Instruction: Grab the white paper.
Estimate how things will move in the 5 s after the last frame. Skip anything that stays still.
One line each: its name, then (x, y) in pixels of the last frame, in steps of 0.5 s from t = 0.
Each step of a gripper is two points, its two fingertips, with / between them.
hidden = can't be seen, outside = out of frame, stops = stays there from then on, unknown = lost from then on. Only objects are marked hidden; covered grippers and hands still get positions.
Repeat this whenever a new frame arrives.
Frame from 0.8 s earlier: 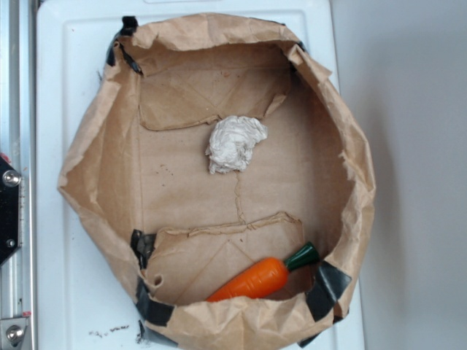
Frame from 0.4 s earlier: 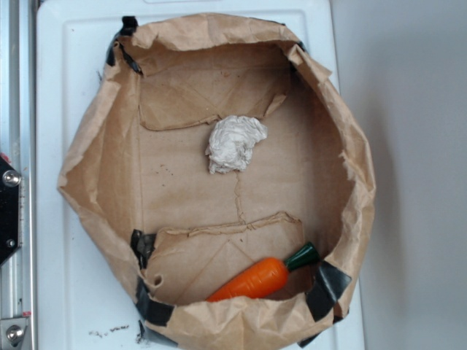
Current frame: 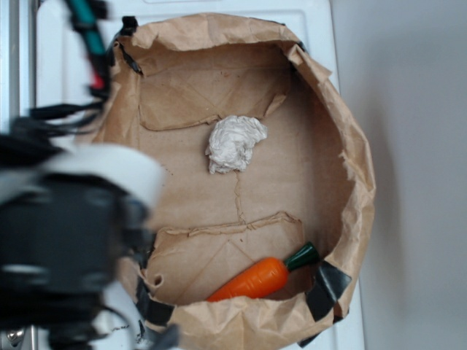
crumpled white paper: (234, 144) (234, 144) (234, 144) (230, 147) (223, 152) (216, 155) (212, 156) (212, 156) (212, 156) (204, 153) (193, 150)
black robot gripper: outside outside (244, 211)/(231, 115) (245, 199)/(234, 120) (247, 185)/(240, 132) (254, 174)/(249, 150) (244, 188)/(236, 126) (234, 198)/(224, 99) (223, 188)/(214, 95) (210, 185)/(201, 98) (197, 187)/(189, 105)

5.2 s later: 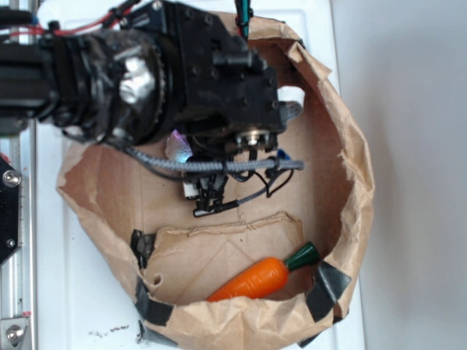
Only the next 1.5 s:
crumpled white paper: (191, 150) (192, 148) (217, 152) (242, 156)
black robot gripper: (192, 188)/(185, 109) (197, 171)/(191, 128) (223, 174)/(216, 134) (247, 179)/(240, 137)

